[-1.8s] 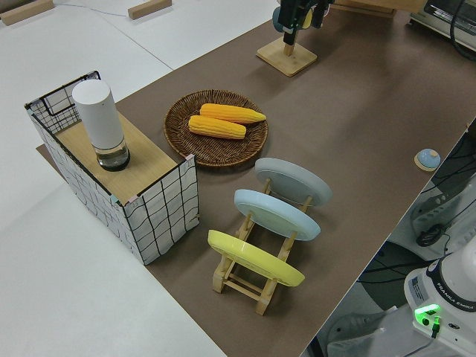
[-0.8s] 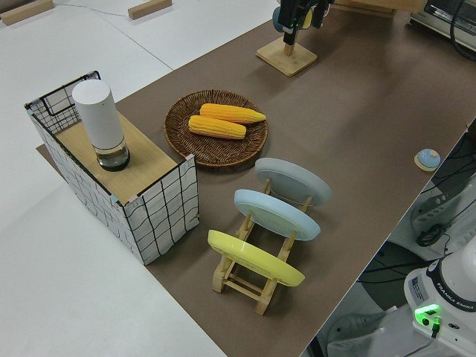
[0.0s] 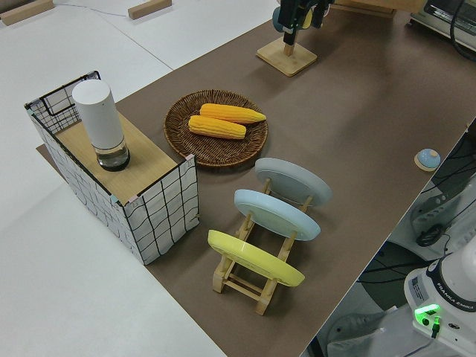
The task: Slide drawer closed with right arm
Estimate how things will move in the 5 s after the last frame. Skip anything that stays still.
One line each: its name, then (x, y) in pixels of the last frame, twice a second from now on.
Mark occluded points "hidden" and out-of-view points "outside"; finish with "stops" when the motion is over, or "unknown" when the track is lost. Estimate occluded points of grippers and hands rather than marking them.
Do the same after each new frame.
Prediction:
wooden drawer: (390, 4) (390, 4) (390, 4) (390, 4) (390, 4) (390, 4) (390, 4) (388, 3) (382, 2) (376, 2) (372, 3)

